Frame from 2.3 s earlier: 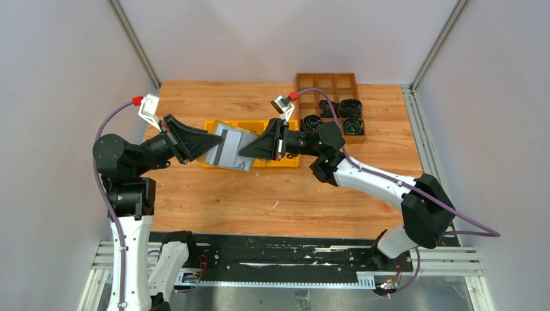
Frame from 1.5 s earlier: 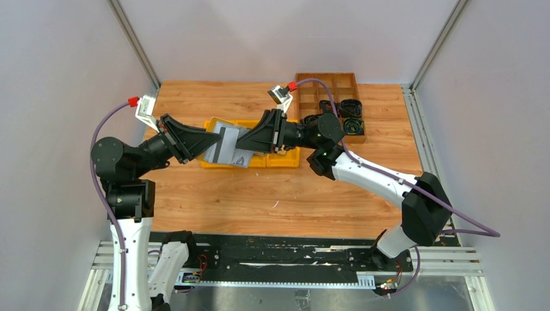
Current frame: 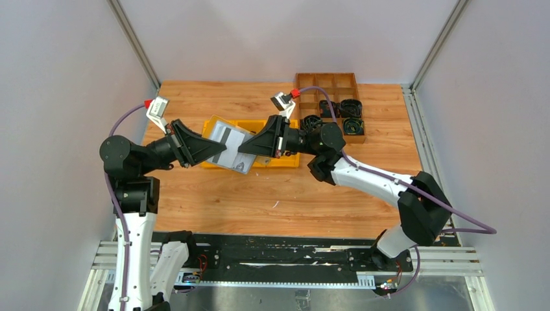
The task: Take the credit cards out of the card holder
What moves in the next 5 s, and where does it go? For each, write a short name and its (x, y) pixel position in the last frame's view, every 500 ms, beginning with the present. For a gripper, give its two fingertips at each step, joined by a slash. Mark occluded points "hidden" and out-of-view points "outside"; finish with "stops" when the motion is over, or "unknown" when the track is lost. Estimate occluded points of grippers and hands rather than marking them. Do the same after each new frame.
yellow card holder with grey sleeves: (230, 145) (229, 142) (228, 143) (226, 141) (223, 140) (222, 140) (224, 141) (225, 142) (225, 134) stops
white credit card: (242, 150) (240, 147) (240, 148) (237, 146) (235, 145) (234, 144) (236, 145) (237, 146) (238, 138) (240, 133) (240, 133)
robot's left gripper: (225, 145)/(225, 146) (224, 143)/(224, 144) (223, 143)/(223, 144) (221, 138)/(222, 139) (210, 133)/(211, 134) (215, 142)/(216, 143) (216, 142)/(217, 143) (216, 142)/(217, 143) (215, 132)/(216, 132) (214, 122)/(215, 123) (213, 123)/(218, 128)
robot's right gripper: (238, 148)/(238, 148) (241, 150)/(238, 149) (234, 146)/(234, 146) (255, 149)/(255, 149) (262, 142)/(262, 142) (222, 140)/(222, 140) (218, 142)/(220, 142) (215, 130)/(229, 129) (262, 149)/(267, 141) (243, 154)/(241, 143) (233, 135)/(232, 134)

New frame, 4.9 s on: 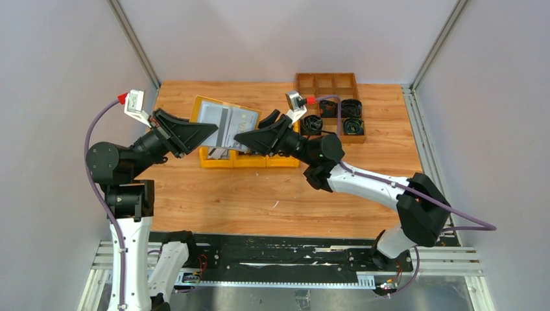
yellow card holder with grey sleeves: (226, 125) (222, 151) (222, 169) (222, 185) (222, 177) (226, 169) (229, 178) (232, 187) (234, 184) (236, 179) (236, 173)
white credit card: (242, 129) (235, 146) (232, 160) (231, 173) (230, 164) (230, 155) (227, 163) (226, 173) (226, 171) (228, 167) (227, 164)
robot's left gripper: (215, 124)/(216, 125) (195, 124)/(216, 139) (212, 146)/(226, 168) (227, 172)/(228, 174) (226, 160)/(226, 160) (223, 149)/(225, 151) (226, 160)/(229, 168) (230, 175)/(230, 176) (230, 167)/(230, 167) (228, 159)/(230, 165) (231, 173)/(231, 173)
robot's right gripper: (235, 136)/(233, 131) (231, 149)/(231, 149) (235, 174)/(235, 173) (230, 182)/(230, 182) (240, 173)/(240, 165) (238, 157)/(238, 157) (234, 160)/(234, 160) (231, 177)/(231, 177) stops

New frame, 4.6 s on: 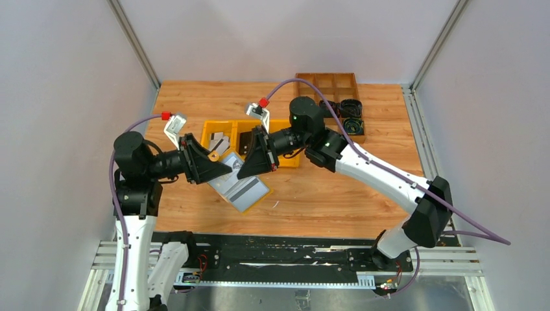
yellow card holder with grey sleeves: (238, 181) (235, 171) (233, 160) (230, 149) (229, 148) (231, 149) (232, 151) (234, 152) (232, 150) (226, 145) (220, 143)
white credit card: (229, 169) (226, 162) (222, 154) (221, 146) (221, 145) (222, 146) (223, 148) (224, 149) (228, 149) (240, 147) (252, 143)
robot's left gripper: (230, 163)/(231, 167) (231, 174)/(231, 174) (226, 152)/(226, 152) (223, 142)/(223, 142) (224, 141)/(225, 141) (224, 140)/(224, 140) (226, 143)/(226, 143) (227, 143)/(227, 143) (226, 141)/(226, 142) (224, 139)/(225, 139) (214, 135)/(215, 135)
robot's right gripper: (237, 176)/(237, 176) (236, 179)/(235, 177) (262, 135)/(265, 132) (234, 150)/(236, 148) (229, 151)/(230, 150) (224, 152)/(224, 152) (229, 155)/(229, 155) (233, 155)/(232, 155) (234, 154)/(234, 154) (244, 154)/(244, 154) (264, 145)/(264, 145)

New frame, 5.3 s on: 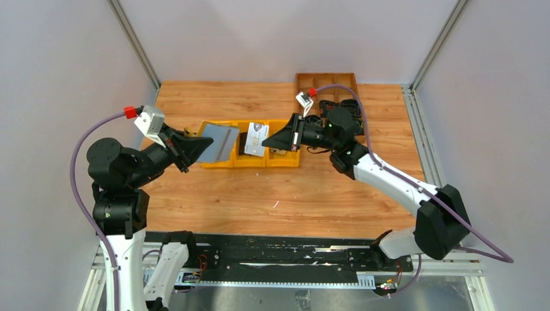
yellow card holder with grey sleeves: (217, 143) (226, 159) (229, 164) (231, 157) (235, 153) (234, 154) (234, 155) (229, 155) (225, 155) (224, 154) (227, 152)
white credit card: (256, 139) (226, 137) (219, 139) hidden hidden hidden hidden hidden hidden hidden hidden
robot's left gripper: (211, 138)/(212, 138) (216, 154)/(217, 155) (220, 159)/(220, 160) (221, 157)/(221, 158) (225, 138)/(226, 139) (225, 136)/(225, 136) (224, 142)/(224, 142) (216, 149)/(217, 150) (210, 147)/(211, 148) (212, 141)/(213, 142) (214, 141)/(215, 142)
robot's right gripper: (263, 143)/(263, 143) (230, 143)/(230, 143) (215, 139)/(216, 139) (217, 136)/(228, 136) (263, 161)/(260, 150) (263, 165)/(256, 155) (243, 159)/(243, 157) (234, 165)/(234, 164) (229, 177)/(234, 165) (238, 175)/(239, 171) (243, 167)/(243, 166)

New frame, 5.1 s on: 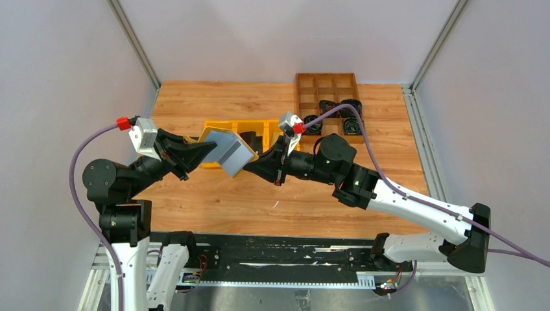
yellow card holder with grey sleeves: (228, 151) (229, 155) (230, 157) (229, 158) (230, 156) (229, 152) (224, 149) (215, 145) (219, 142) (223, 144) (224, 145)
robot's left gripper: (215, 141)/(215, 142) (217, 144)/(217, 145) (217, 145)/(217, 145) (217, 143)/(217, 144) (217, 142)/(217, 143) (216, 142)/(217, 143) (207, 142)/(221, 160) (209, 147)/(213, 151) (216, 150)/(217, 151) (225, 159)/(225, 159) (225, 161)/(225, 161)
robot's right gripper: (243, 166)/(244, 165) (239, 164)/(242, 157) (236, 182)/(237, 173) (238, 180)/(239, 174) (241, 180)/(241, 175) (242, 168)/(242, 167) (232, 162)/(232, 162) (226, 158)/(226, 157) (232, 164)/(236, 154) (246, 171)/(246, 167) (247, 167)/(247, 167)

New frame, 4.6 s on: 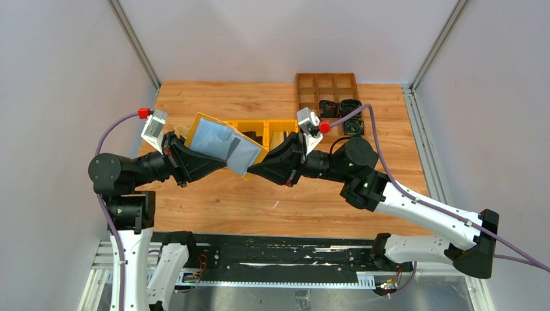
yellow card holder with grey sleeves: (224, 145) (223, 144) (224, 146) (225, 147) (225, 149) (219, 148) (208, 148) (205, 152) (210, 155) (217, 157) (222, 159)
robot's left gripper: (225, 159)/(225, 160) (225, 161)/(225, 161) (224, 160)/(224, 160) (224, 163)/(224, 163) (224, 165)/(224, 166) (215, 143)/(224, 163) (199, 140)/(220, 163) (200, 149)/(221, 175) (203, 154)/(220, 174) (209, 160)/(217, 172) (213, 168)/(215, 170)
robot's right gripper: (246, 170)/(247, 167) (247, 167)/(247, 166) (246, 165)/(246, 165) (247, 169)/(247, 169) (247, 172)/(247, 172) (243, 168)/(243, 168) (228, 166)/(228, 166) (220, 169)/(220, 169) (226, 169)/(226, 169) (234, 170)/(234, 170) (240, 169)/(241, 169)

